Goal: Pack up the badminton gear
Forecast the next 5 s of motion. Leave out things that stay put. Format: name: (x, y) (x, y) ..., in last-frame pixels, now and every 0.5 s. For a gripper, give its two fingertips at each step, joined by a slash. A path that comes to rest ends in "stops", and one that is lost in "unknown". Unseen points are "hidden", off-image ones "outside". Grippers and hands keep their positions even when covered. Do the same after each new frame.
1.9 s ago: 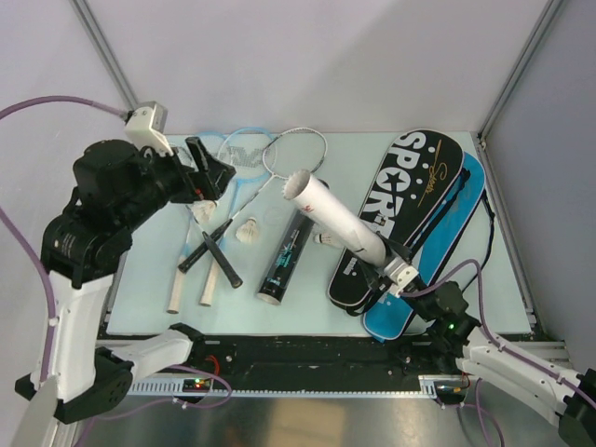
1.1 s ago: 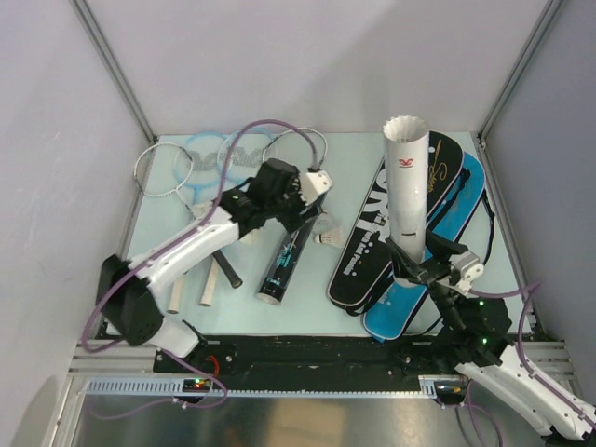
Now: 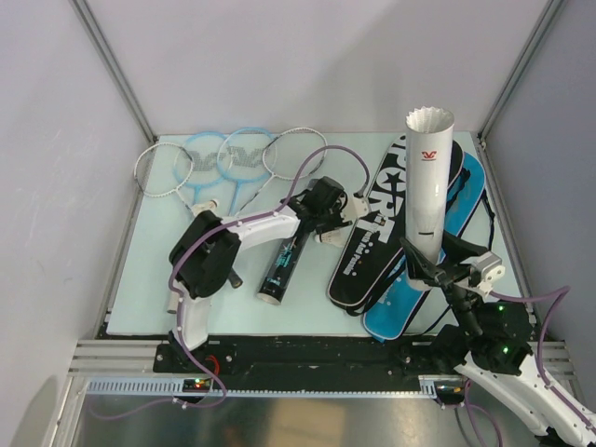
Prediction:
white shuttlecock tube: (426, 197) (428, 197) (418, 198) (377, 213) (335, 229) (339, 225) (343, 224) (343, 223) (344, 223) (338, 231) (336, 234)
white feather shuttlecock: hidden hidden hidden hidden (261, 163) (263, 170) (268, 180) (268, 172) (276, 189) (282, 207) (282, 211)
white feather shuttlecock: (330, 238) (330, 238) (327, 250) (328, 248) (329, 245) (330, 238) (330, 237) (330, 237) (330, 237) (330, 237) hidden
robot's left gripper: (325, 208)/(329, 223) (323, 217)/(324, 219) (322, 189)/(322, 189) (259, 136)/(259, 136) (255, 169)/(255, 169) (255, 177)/(255, 177) (261, 187)/(261, 187) (258, 178)/(258, 178) (265, 191)/(265, 191) (273, 206)/(274, 203) (263, 203)/(272, 197)
robot's right gripper: (404, 236)/(429, 223) (405, 236)/(430, 223) (400, 237)/(424, 225) (381, 240)/(404, 226) (354, 255)/(370, 237) (359, 248)/(377, 230) (363, 245)/(381, 227) (363, 246)/(381, 228) (363, 246)/(381, 228) (358, 249)/(374, 231) (357, 250)/(373, 232)

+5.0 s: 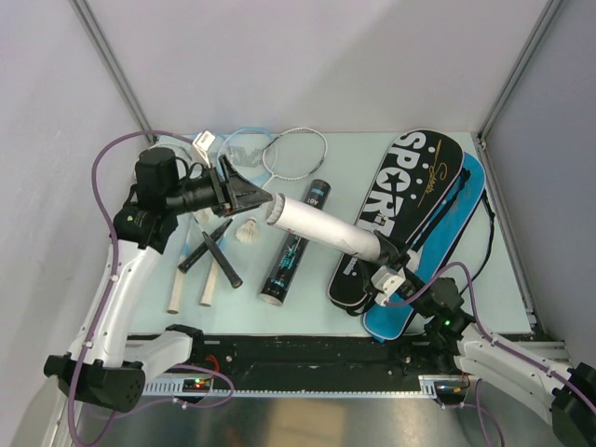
white shuttlecock tube: (336, 234) (336, 234) (335, 235) (332, 240) (331, 241) (334, 235) (334, 236) (334, 238) (337, 232) (363, 213) (373, 215)
robot's left gripper: (262, 203)/(272, 197) (248, 194)/(254, 194) (280, 214)/(283, 215) (286, 223)/(290, 225) (279, 217)/(290, 221) (248, 186)/(262, 191) (260, 194)/(275, 200) (274, 211)/(283, 216) (251, 183)/(268, 190) (237, 163)/(257, 164) (259, 198)/(274, 202)
robot's right gripper: (357, 250)/(373, 231) (356, 250)/(372, 232) (353, 253)/(368, 234) (349, 257)/(363, 237) (349, 258)/(363, 238) (352, 254)/(368, 235) (352, 254)/(368, 235) (349, 258)/(363, 238) (352, 254)/(368, 235) (371, 243)/(393, 228) (374, 244)/(397, 230)

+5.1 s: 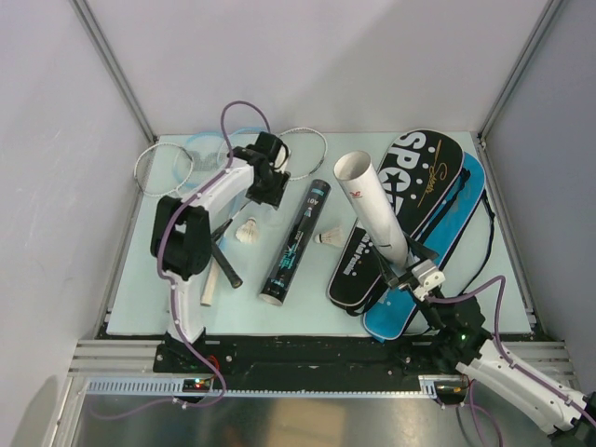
white shuttlecock tube: (375, 215) (378, 214) (383, 212) (371, 213) (357, 216) (341, 233) (337, 242) (334, 251) (331, 259) stops
clear plastic tube lid: (273, 217) (273, 217) (273, 217) (270, 195) (268, 180) (267, 200) (266, 213) (265, 227) (264, 240) (265, 242) (267, 246)
robot's left gripper: (262, 203)/(277, 208) (271, 216)/(284, 222) (279, 224)/(283, 226) (279, 219)/(279, 219) (279, 169)/(279, 169) (273, 198)/(273, 198) (275, 232)/(275, 232) (270, 237)/(270, 237) (270, 242)/(270, 242) (272, 244)/(272, 244) (275, 251)/(275, 251)
robot's right gripper: (375, 245)/(397, 231) (378, 245)/(401, 231) (379, 244)/(403, 230) (377, 244)/(400, 230) (366, 250)/(387, 234) (357, 262)/(374, 243) (349, 277)/(361, 255) stops

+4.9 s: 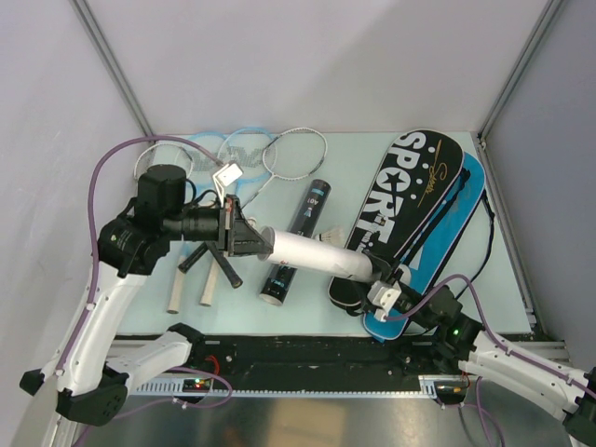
white shuttlecock tube: (332, 259) (334, 263) (332, 264) (332, 255) (332, 253) (330, 248) (330, 243) (338, 213) (355, 179) (362, 164) (357, 169)
clear plastic tube lid: (266, 243) (269, 252) (267, 255) (271, 238) (273, 233) (270, 227) (275, 216) (301, 168) (355, 120) (385, 102) (376, 113)
robot's left gripper: (273, 249)/(273, 249) (280, 259)/(280, 259) (280, 247)/(282, 254) (278, 221)/(282, 227) (260, 212)/(263, 214) (272, 223)/(272, 223) (277, 221)/(279, 222) (228, 167)/(257, 173) (223, 207)/(255, 207) (220, 213)/(252, 213) (227, 216)/(258, 217)
robot's right gripper: (349, 273)/(362, 252) (350, 276)/(363, 254) (350, 275)/(363, 254) (350, 269)/(364, 248) (350, 268)/(365, 247) (349, 266)/(363, 245) (350, 268)/(363, 248) (352, 243)/(371, 227) (361, 193)/(380, 198) (347, 179)/(364, 187) (346, 181)/(364, 189)

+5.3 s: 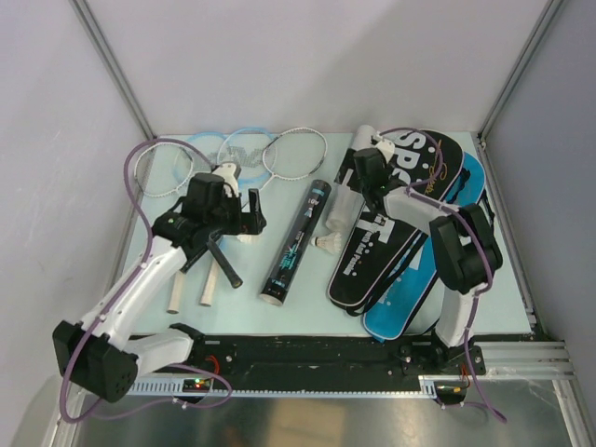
black shuttlecock tube: (295, 242) (295, 242) (295, 242) (293, 243) (292, 245) (289, 245) (287, 244) (285, 242) (286, 231) (313, 218) (329, 225)
robot's left gripper: (234, 221)/(265, 223) (261, 217)/(290, 220) (272, 238)/(300, 244) (279, 254)/(298, 259) (277, 255)/(296, 260) (275, 244)/(294, 248) (269, 244)/(288, 247) (272, 246)/(290, 249) (260, 211)/(286, 215) (229, 170)/(255, 180) (265, 213)/(279, 222)
robot's right gripper: (343, 174)/(369, 183) (345, 179)/(376, 182) (352, 203)/(382, 197) (359, 207)/(390, 196) (355, 212)/(382, 190) (327, 250)/(334, 217) (298, 255)/(298, 227) (289, 238)/(291, 214) (290, 224)/(293, 203) (323, 221)/(331, 197) (339, 236)/(348, 212)

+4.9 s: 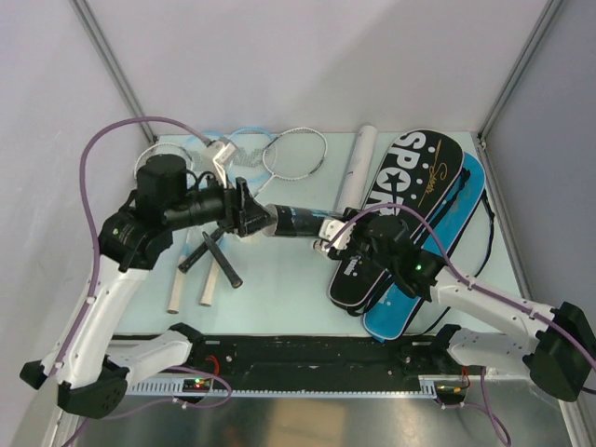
black shuttlecock tube: (329, 224) (332, 226) (335, 227) (335, 226) (335, 226) (335, 227) (333, 226) (341, 226) (341, 229) (339, 233) (338, 236)
robot's left gripper: (262, 209)/(277, 218) (276, 222)/(283, 225) (287, 223)/(287, 223) (271, 206)/(271, 206) (267, 206)/(278, 208) (285, 214)/(287, 214) (281, 210)/(281, 210) (267, 200)/(267, 200) (264, 204)/(275, 209) (282, 212)/(291, 226) (290, 217)/(290, 217)
robot's right gripper: (338, 235)/(347, 211) (342, 238)/(352, 215) (347, 240)/(357, 217) (358, 236)/(371, 214) (355, 241)/(366, 219) (352, 244)/(362, 222) (352, 243)/(363, 220) (358, 245)/(370, 223) (353, 249)/(365, 225) (349, 253)/(359, 228) (350, 257)/(360, 233)

